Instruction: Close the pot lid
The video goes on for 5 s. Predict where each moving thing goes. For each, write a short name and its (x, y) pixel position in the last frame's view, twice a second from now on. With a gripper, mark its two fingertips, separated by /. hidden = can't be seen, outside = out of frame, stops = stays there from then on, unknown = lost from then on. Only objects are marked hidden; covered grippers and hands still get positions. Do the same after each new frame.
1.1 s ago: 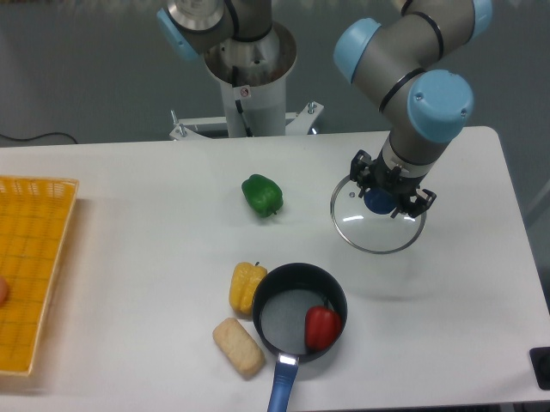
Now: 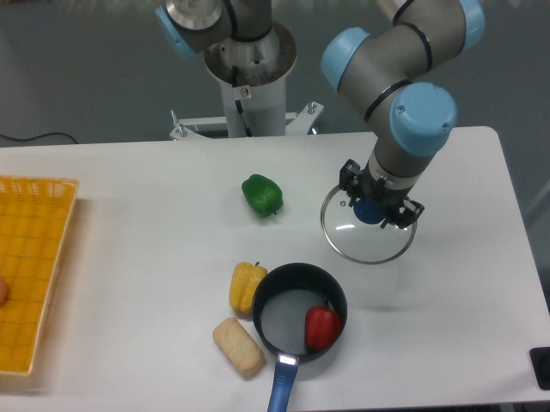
glass lid with blue knob: (369, 224) (355, 243) (340, 262) (322, 279) (310, 294) (307, 304) (304, 310) (302, 313) stops
gripper: (377, 220)/(361, 209) (367, 240)/(350, 229) (348, 257)/(332, 246) (326, 273)/(310, 262) (317, 289)/(300, 277) (315, 301)/(298, 289) (312, 306)/(295, 295) (309, 311)/(292, 300) stops

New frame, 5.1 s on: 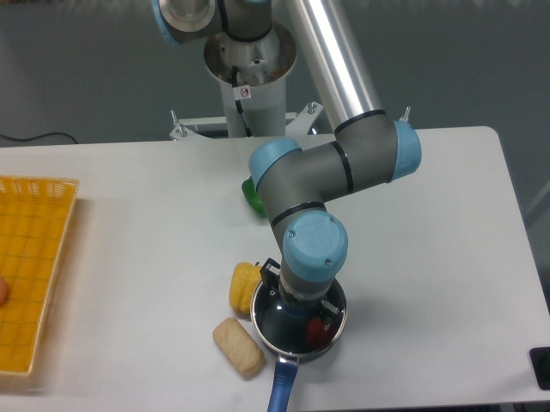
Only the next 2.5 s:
gripper: (305, 312)/(288, 300) (307, 315)/(287, 301) (310, 315)/(284, 297) (313, 314)/(280, 290) (314, 298)/(273, 267) (315, 247)/(275, 217)

